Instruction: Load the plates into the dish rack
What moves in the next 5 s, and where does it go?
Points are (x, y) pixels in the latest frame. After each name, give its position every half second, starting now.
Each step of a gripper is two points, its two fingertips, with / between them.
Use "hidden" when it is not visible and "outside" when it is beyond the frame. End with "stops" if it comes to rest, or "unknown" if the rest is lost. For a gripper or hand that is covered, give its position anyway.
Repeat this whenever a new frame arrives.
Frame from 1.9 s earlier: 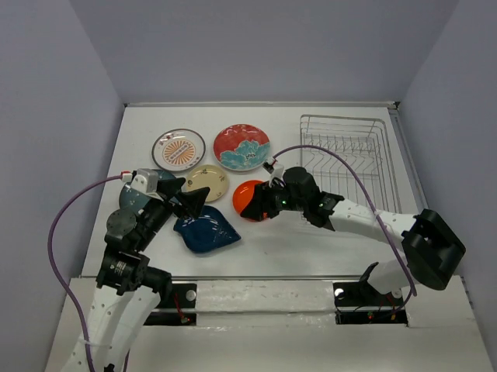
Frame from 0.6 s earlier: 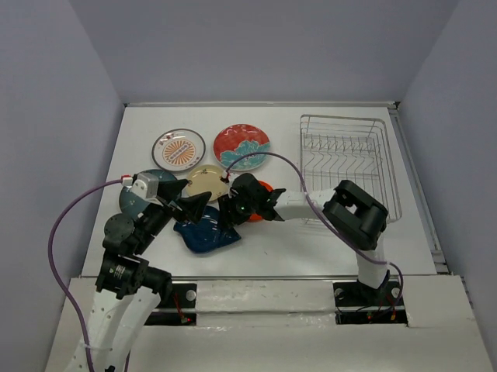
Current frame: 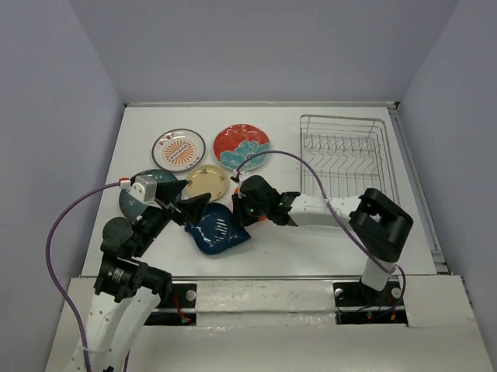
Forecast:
dark blue leaf-shaped plate: (217, 229) (311, 166) (373, 131) (388, 129) (384, 137) (381, 144) (377, 147) (373, 150) stops
robot's left gripper: (187, 180)/(209, 192) (189, 184)/(210, 198) (192, 187)/(213, 203) (194, 188)/(214, 204) (194, 189)/(214, 205) (194, 190)/(215, 205) (194, 190)/(215, 205) (194, 189)/(215, 203) (192, 188)/(215, 199) stops
robot's right gripper: (231, 221)/(231, 221) (342, 150)/(343, 150) (397, 140)/(398, 141) (403, 124)/(403, 124) (396, 134)/(397, 134) (390, 145)/(390, 144) (376, 153)/(390, 154) (347, 129)/(366, 133) (261, 170)/(269, 168) (258, 188)/(268, 183) (261, 192)/(268, 189)

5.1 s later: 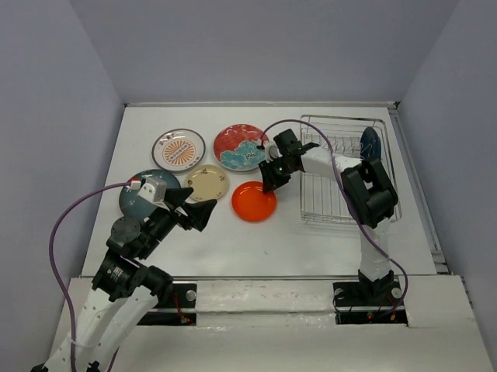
small orange plate: (254, 202) (297, 170) (339, 138) (366, 128) (370, 137) (358, 152) stops
small cream plate: (207, 184) (207, 184) (207, 184) (207, 184) (207, 184) (207, 184) (207, 184) (207, 184) (206, 184) (208, 191) (264, 149)
robot's left gripper: (193, 188)/(216, 199) (194, 188)/(216, 199) (193, 188)/(215, 200) (194, 189)/(216, 201) (194, 189)/(216, 201) (194, 189)/(216, 201) (194, 188)/(216, 199) (180, 185)/(205, 189) stops
robot's right gripper: (263, 193)/(267, 190) (265, 182)/(265, 182) (356, 125)/(356, 125) (397, 127)/(397, 127) (380, 136)/(380, 136) (364, 145)/(373, 143) (311, 144)/(326, 143) (234, 172)/(243, 173) (218, 187)/(224, 190) (228, 192)/(228, 192) (286, 152)/(286, 152)

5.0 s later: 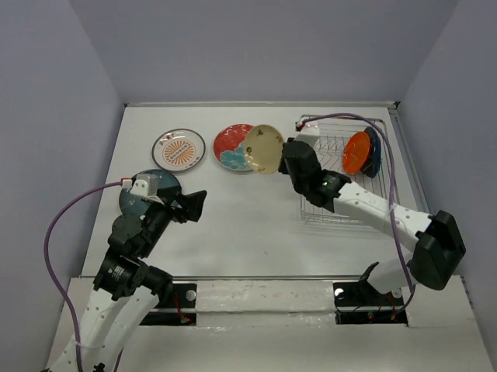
small cream plate: (264, 149) hidden (349, 149) stops
dark teal round plate: (150, 196) (150, 196) (150, 196) (150, 196) (150, 196) (150, 196) (150, 196) (150, 197) (178, 213) (177, 213) (239, 178)
robot's left gripper: (181, 186)/(205, 190) (182, 186)/(206, 192) (182, 186)/(206, 192) (183, 186)/(206, 192) (180, 185)/(205, 190) (165, 182)/(191, 182) stops
robot's right gripper: (287, 152)/(287, 152) (367, 127)/(367, 127) (366, 141)/(366, 141) (350, 151)/(361, 151) (315, 135)/(332, 137) (212, 190)/(224, 189) (179, 200)/(187, 201) (180, 198)/(180, 198) (206, 214)/(210, 215) (197, 214)/(200, 215) (216, 203)/(216, 203)

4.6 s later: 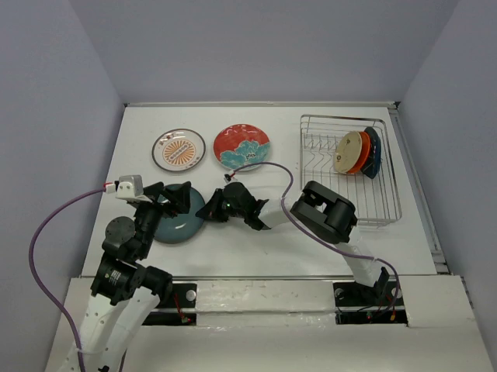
dark teal round plate: (175, 214) (255, 169) (335, 123) (352, 129) (345, 139) (343, 144) stops
robot's left gripper: (162, 182)/(188, 181) (162, 182)/(188, 182) (166, 183)/(192, 185) (168, 183)/(193, 186) (168, 183)/(193, 186) (169, 183)/(194, 185) (172, 183)/(197, 184) (175, 185)/(200, 183) (176, 186)/(199, 181) (178, 185)/(191, 170) (158, 191)/(164, 172)
robot's right gripper: (198, 214)/(198, 214) (229, 190)/(230, 190) (350, 124)/(351, 124) (374, 126)/(374, 126) (360, 136)/(360, 136) (352, 140)/(360, 141) (349, 125)/(373, 131) (337, 123)/(361, 128) (312, 141)/(332, 144) (289, 162)/(307, 160) (282, 170)/(298, 167)

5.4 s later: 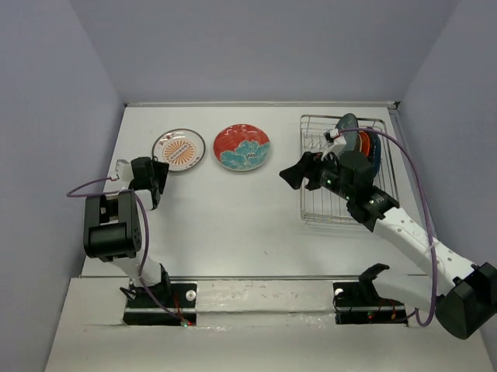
white plate with orange sunburst: (179, 150) (178, 150) (176, 154) (179, 148) (216, 174) (242, 183) (282, 158) (326, 136) (332, 140) (327, 146) (327, 146)
robot's left gripper: (161, 178)/(165, 163) (163, 170)/(165, 164) (162, 168)/(162, 168) (161, 167)/(161, 167) (190, 181)/(190, 181) (208, 187)/(209, 186) (197, 177)/(214, 176) (197, 187)/(217, 189) (196, 188)/(217, 190) (199, 186)/(218, 184) (204, 181)/(221, 172)
robot's right gripper: (280, 173)/(295, 170) (275, 177)/(290, 173) (267, 183)/(283, 180) (252, 176)/(268, 172) (246, 172)/(262, 168) (254, 171)/(254, 171) (304, 148)/(304, 148) (353, 120)/(353, 120) (351, 129)/(351, 129) (331, 138)/(350, 139) (333, 133)/(359, 137)

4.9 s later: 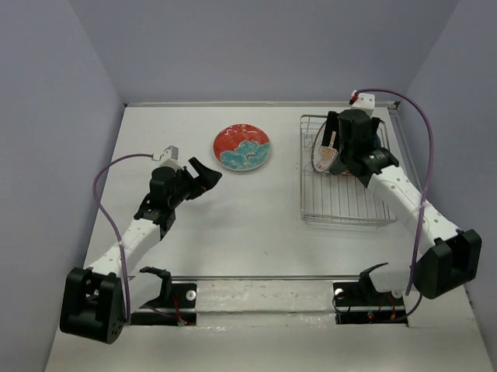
red plate with teal flower: (241, 147) (241, 147) (241, 147) (242, 148) (239, 162) (241, 174) (246, 176) (248, 179) (267, 164) (311, 140) (336, 129)
robot's left gripper: (203, 182)/(220, 173) (205, 164)/(221, 152) (215, 163)/(228, 154) (224, 150)/(224, 150) (214, 172)/(214, 171) (212, 169)/(212, 168) (219, 178)/(219, 177) (217, 177)/(218, 176) (211, 173)/(223, 171) (192, 179)/(213, 181) (193, 183)/(215, 187)
robot's right gripper: (333, 133)/(359, 137) (321, 154)/(344, 157) (309, 159)/(329, 160) (299, 163)/(316, 163) (281, 166)/(297, 165) (270, 170)/(286, 169) (265, 172)/(269, 171) (267, 172)/(268, 171) (280, 161)/(281, 161) (341, 126)/(343, 126) (351, 121)/(353, 121)

